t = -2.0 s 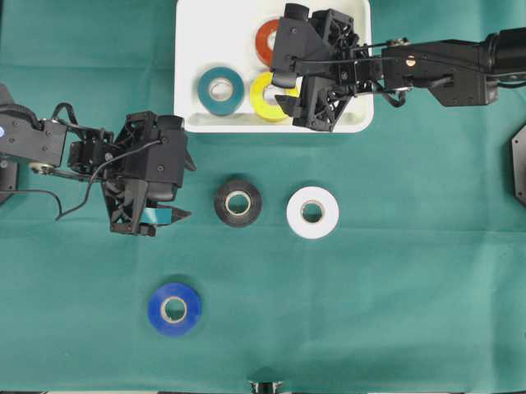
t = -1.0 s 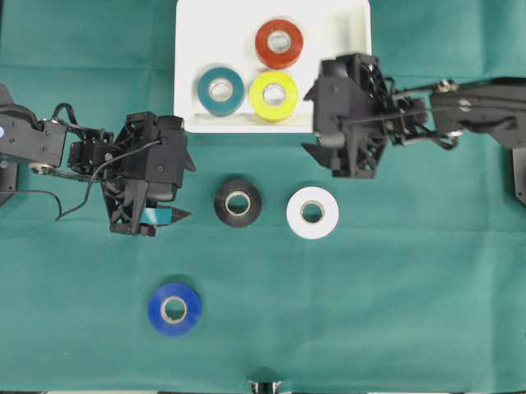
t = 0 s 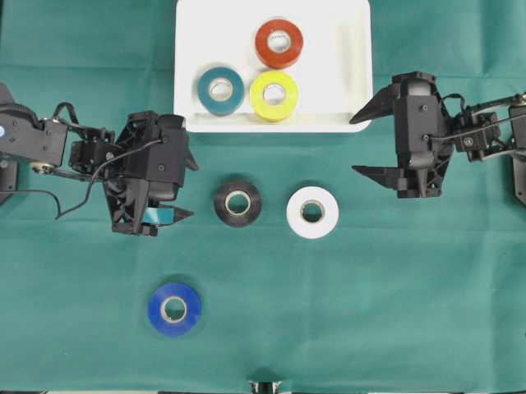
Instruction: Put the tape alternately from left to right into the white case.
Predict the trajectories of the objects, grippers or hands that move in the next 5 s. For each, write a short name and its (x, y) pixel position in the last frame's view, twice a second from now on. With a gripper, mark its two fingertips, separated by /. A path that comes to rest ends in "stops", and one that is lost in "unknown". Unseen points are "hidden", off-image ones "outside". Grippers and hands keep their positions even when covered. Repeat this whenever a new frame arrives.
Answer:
white tape roll: (312, 213) (312, 213) (312, 213) (312, 213) (312, 213) (312, 213) (312, 212) (310, 210) (303, 207) (310, 170) (316, 133)
robot's left gripper: (197, 165)/(190, 217) (226, 168)/(220, 220) (265, 174)/(261, 227) (294, 180)/(304, 229) (294, 174)/(313, 217) (297, 177)/(316, 218) (300, 179)/(319, 220) (303, 191)/(309, 203) (300, 193)/(305, 207) (307, 157)/(312, 171) (310, 103)/(315, 117)

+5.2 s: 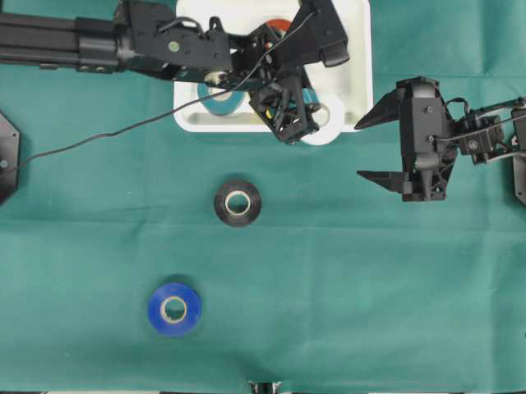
white tape roll: (319, 119) (331, 98) (331, 90) (329, 88) stops
robot's left gripper: (317, 93)/(323, 107) (332, 76)/(336, 90) (332, 66)/(337, 80) (331, 56)/(340, 90) (325, 55)/(336, 97) (307, 72)/(316, 116) (279, 93)/(285, 137) (252, 112)/(252, 158) (229, 111)/(229, 158) stops
robot's right gripper: (361, 177)/(361, 130) (361, 177)/(361, 129) (361, 176)/(361, 129) (361, 177)/(361, 129) (361, 177)/(361, 130) (361, 177)/(361, 129) (361, 177)/(361, 129) (361, 177)/(361, 130) (361, 177)/(361, 130) (350, 191)/(347, 144) (288, 237)/(280, 190)

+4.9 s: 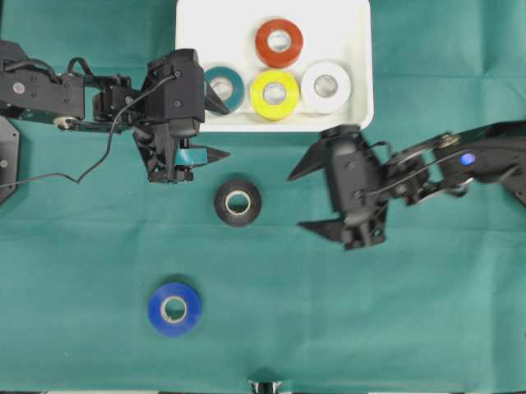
blue tape roll: (174, 309) (174, 309) (174, 309) (174, 309) (174, 309) (174, 309) (175, 309) (178, 304) (181, 300) (190, 288) (208, 282)
robot's left gripper: (228, 111)/(228, 158) (225, 112)/(225, 158) (224, 113)/(224, 159) (221, 114)/(222, 160) (220, 114)/(221, 160) (217, 115)/(217, 161) stops
robot's right gripper: (300, 230)/(292, 183) (243, 264)/(233, 216) (205, 290)/(194, 241) (179, 310)/(169, 261) (172, 309)/(166, 261) (168, 314)/(164, 268) (169, 308)/(167, 265) (169, 290)/(168, 284) (175, 285)/(174, 279) (187, 275)/(186, 268) (203, 269)/(203, 262)

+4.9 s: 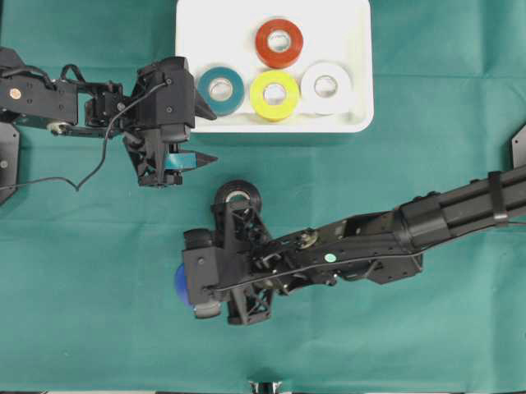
blue tape roll: (201, 283) (236, 276) (270, 255) (287, 207) (299, 133) (313, 77) (328, 46) stops
robot's left gripper: (215, 116)/(215, 161) (213, 117)/(213, 162) (211, 117)/(212, 162) (211, 118)/(212, 162) (211, 117)/(212, 162) (212, 123)/(212, 168) (213, 125)/(213, 170) stops
robot's right gripper: (197, 270)/(196, 264) (233, 263)/(232, 257) (275, 248)/(276, 242) (286, 193)/(287, 187) (303, 118)/(306, 112) (322, 52)/(325, 47) (336, 32)/(339, 28) (336, 32)/(339, 27) (335, 34)/(345, 22) (329, 46)/(354, 16) (322, 88)/(341, 52)

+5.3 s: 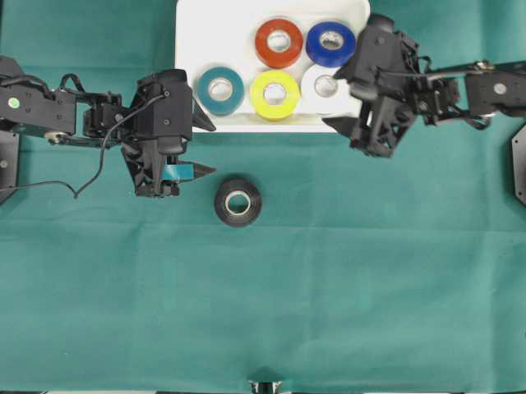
black tape roll: (238, 202) (238, 202) (238, 202) (238, 202) (237, 202) (235, 203) (232, 204) (227, 185) (221, 150) (214, 84) (212, 56)
robot's left gripper: (214, 127)/(213, 172) (214, 128)/(213, 173) (224, 148)/(224, 192) (232, 159)/(234, 201) (239, 165)/(241, 204) (239, 182)/(239, 194) (237, 186)/(237, 199) (226, 179)/(226, 192) (222, 125)/(224, 138) (213, 57)/(217, 69) (207, 32)/(213, 43)
robot's right gripper: (325, 121)/(339, 83) (341, 152)/(349, 112) stops

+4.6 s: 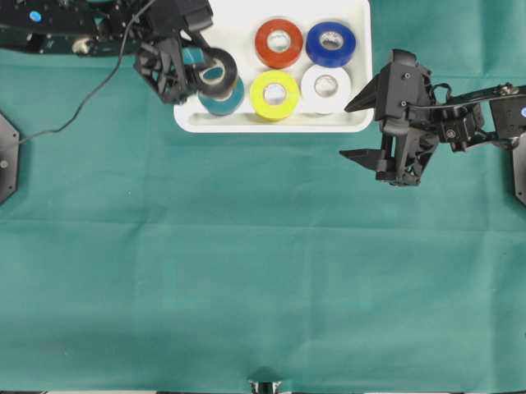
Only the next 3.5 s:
black tape roll: (213, 72) (211, 52) (213, 49) stops
robot's left gripper: (210, 49)/(215, 60) (209, 31)/(214, 42) (205, 12)/(225, 54) (207, 14)/(226, 60) (221, 63)/(230, 114) (223, 114)/(223, 167) (222, 116)/(222, 168) (210, 114)/(210, 167)

